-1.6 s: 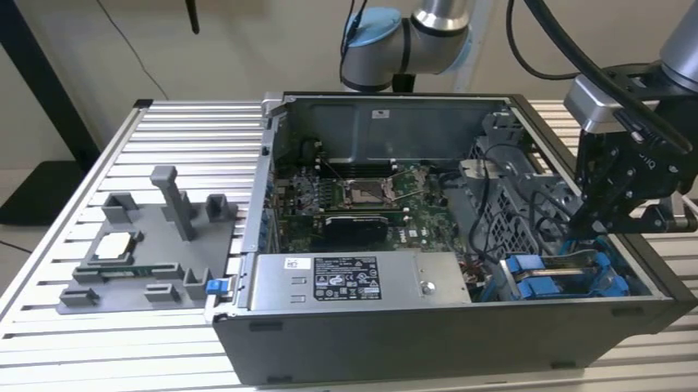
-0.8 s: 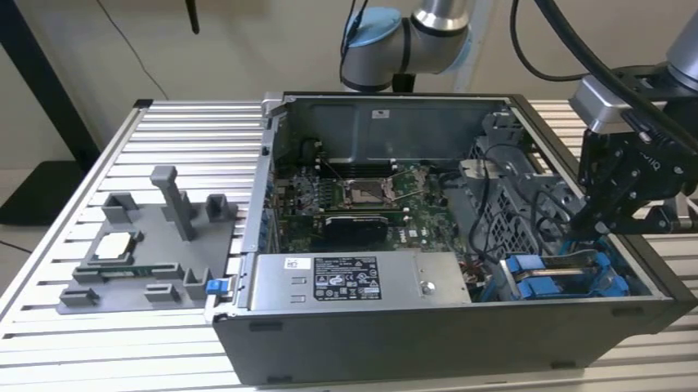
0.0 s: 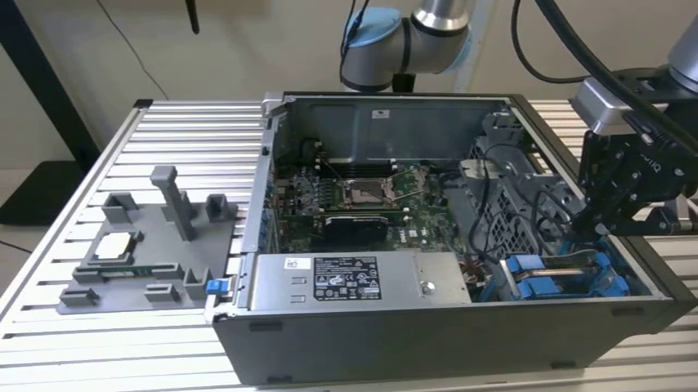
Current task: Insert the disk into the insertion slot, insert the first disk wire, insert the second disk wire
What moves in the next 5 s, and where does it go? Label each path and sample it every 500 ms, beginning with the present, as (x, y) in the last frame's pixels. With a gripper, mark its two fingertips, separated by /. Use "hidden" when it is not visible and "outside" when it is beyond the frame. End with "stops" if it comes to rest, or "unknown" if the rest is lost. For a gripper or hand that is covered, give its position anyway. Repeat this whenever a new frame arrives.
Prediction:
gripper: (584, 234)/(584, 234) (583, 235)/(583, 235) (583, 236)/(583, 236) (582, 237)/(582, 237) (585, 243)/(585, 243) (587, 249)/(587, 249) (587, 251)/(587, 251) (585, 253)/(585, 253) (581, 250)/(581, 250) stops

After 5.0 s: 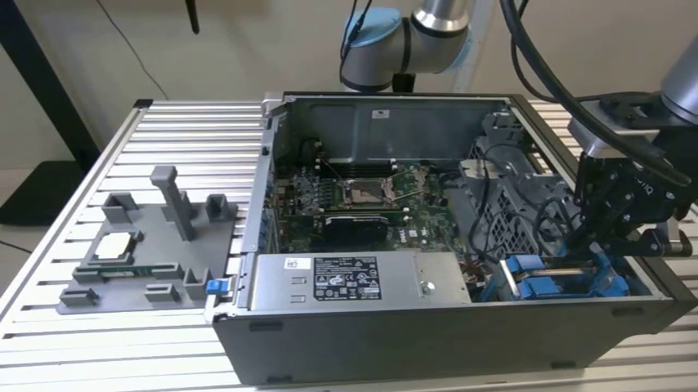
blue SATA cable: (569, 245) (570, 245) (570, 246) (570, 247) (571, 247) (573, 243) (577, 241) (580, 240) stops
gripper: (579, 252)/(579, 252) (579, 251)/(579, 251) (580, 251)/(580, 251) (579, 253)/(579, 253) (565, 218)/(605, 283) (573, 206)/(616, 272) (581, 195)/(626, 261) (585, 189)/(632, 255) (586, 188)/(633, 254) (591, 187)/(639, 254) (596, 187)/(644, 253)

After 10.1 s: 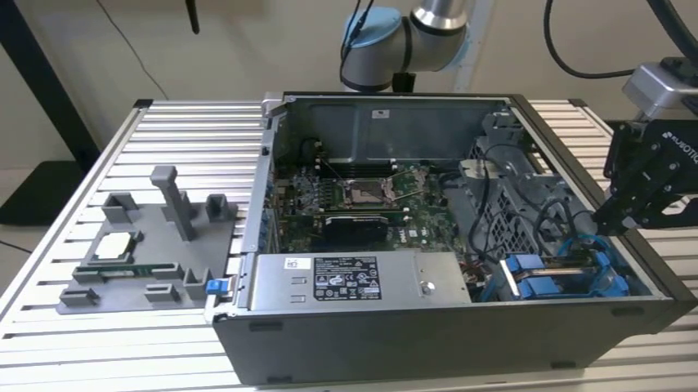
gripper: (593, 189)/(637, 252) (592, 190)/(637, 253) (603, 225)/(603, 225) (602, 224)/(602, 224) (602, 224)/(602, 224) (602, 224)/(602, 224) (600, 224)/(600, 224) (598, 225)/(598, 225) (595, 224)/(595, 224) (595, 214)/(595, 214) (580, 213)/(580, 213)

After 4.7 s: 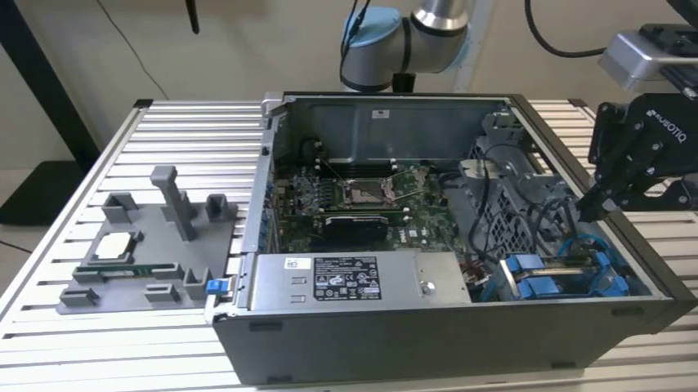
gripper: (590, 213)/(590, 213) (573, 214)/(573, 214) (562, 217)/(562, 217) (553, 222)/(553, 222) (550, 226)/(550, 226) (550, 226)/(550, 226) (550, 226)/(550, 226) (549, 226)/(549, 226) (549, 226)/(549, 226) (549, 229)/(549, 229) (551, 234)/(551, 234)

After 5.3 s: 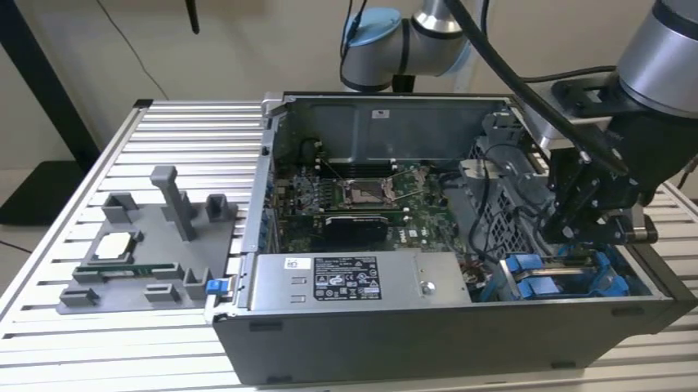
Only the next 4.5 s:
gripper: (556, 237)/(556, 237) (561, 242)/(561, 242) (562, 247)/(562, 247) (563, 249)/(563, 249) (563, 250)/(563, 250) (563, 252)/(563, 252) (561, 254)/(561, 254) (551, 213)/(588, 282) (560, 199)/(600, 269) (566, 189)/(609, 259)

